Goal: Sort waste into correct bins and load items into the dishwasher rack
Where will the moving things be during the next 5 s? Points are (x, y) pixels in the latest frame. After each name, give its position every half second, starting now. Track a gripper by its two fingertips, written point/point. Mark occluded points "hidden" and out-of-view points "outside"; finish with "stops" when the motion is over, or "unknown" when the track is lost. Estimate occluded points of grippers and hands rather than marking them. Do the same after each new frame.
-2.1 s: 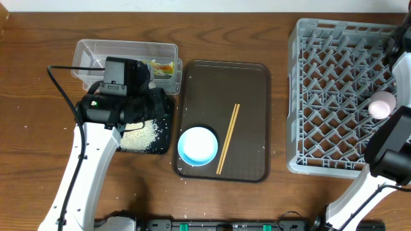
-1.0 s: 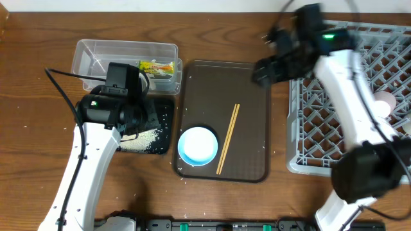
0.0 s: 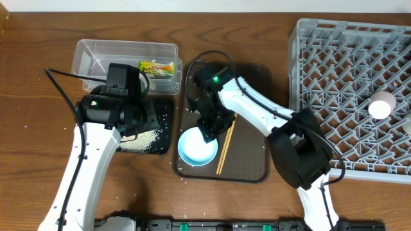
light blue bowl: (198, 146) (205, 128) hidden hidden (398, 46) (383, 52) (367, 60) (360, 64) stops
robot's right gripper: (208, 142)/(215, 137) (224, 116)/(224, 116) (345, 17)/(345, 17) outside (408, 52)/(408, 52) (372, 61)/(384, 60) (320, 43)/(349, 45) (237, 108)/(259, 108) (231, 138)/(250, 139) (233, 136)/(251, 138) (234, 134)/(251, 136)

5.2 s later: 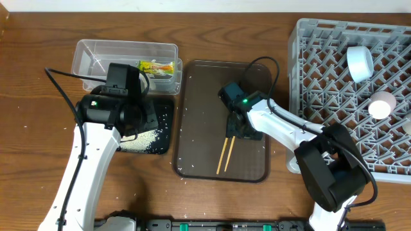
wooden chopstick: (234, 137) (250, 122) (265, 107) (301, 95) hidden hidden hidden hidden hidden hidden hidden
wooden chopstick: (227, 139) (227, 139) (227, 139) (227, 139) (227, 139) (229, 137) (232, 134) (249, 118) (301, 79) (303, 97) hidden
robot's left gripper: (142, 122)/(156, 119) (142, 122)/(156, 119) (142, 123)/(156, 119) (142, 122)/(156, 119) (142, 123)/(156, 119) (142, 122)/(156, 119) (142, 121)/(156, 118) (142, 121)/(156, 118) (143, 121)/(156, 118) (143, 121)/(156, 118) (138, 112)/(162, 107)
robot's right gripper: (235, 134)/(251, 136) (246, 137)/(247, 137) (264, 108)/(264, 108) (307, 90)/(307, 90) (300, 96)/(316, 98) (246, 99)/(261, 99) (223, 140)/(235, 139) (247, 117)/(247, 117) (303, 74)/(303, 74) (303, 96)/(309, 96) (291, 68)/(322, 71)

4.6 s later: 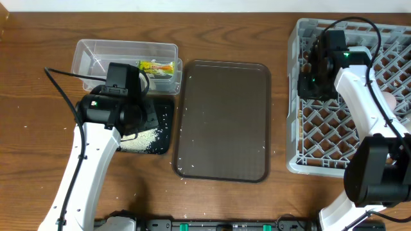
robot's left gripper: (141, 122)/(158, 117) (136, 118)/(161, 113) (116, 129)/(145, 124) (102, 150)/(135, 147) (102, 150)/(135, 147) (102, 150)/(135, 147) (102, 151)/(135, 147) (102, 151)/(135, 147) (102, 151)/(135, 147) (102, 152)/(136, 148) (105, 148)/(136, 142)
robot's right gripper: (301, 95)/(313, 96) (292, 71)/(324, 75) (312, 73)/(346, 79) (312, 118)/(347, 123) (308, 139)/(344, 145) (315, 125)/(353, 130) (311, 125)/(348, 127) (309, 129)/(344, 132) stops

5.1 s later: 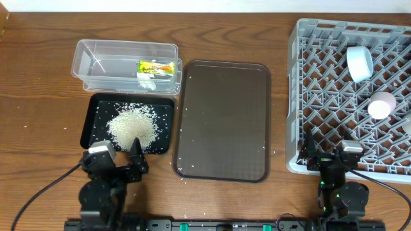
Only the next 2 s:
robot's left gripper: (107, 145)/(137, 139) (113, 133)/(142, 130) stops

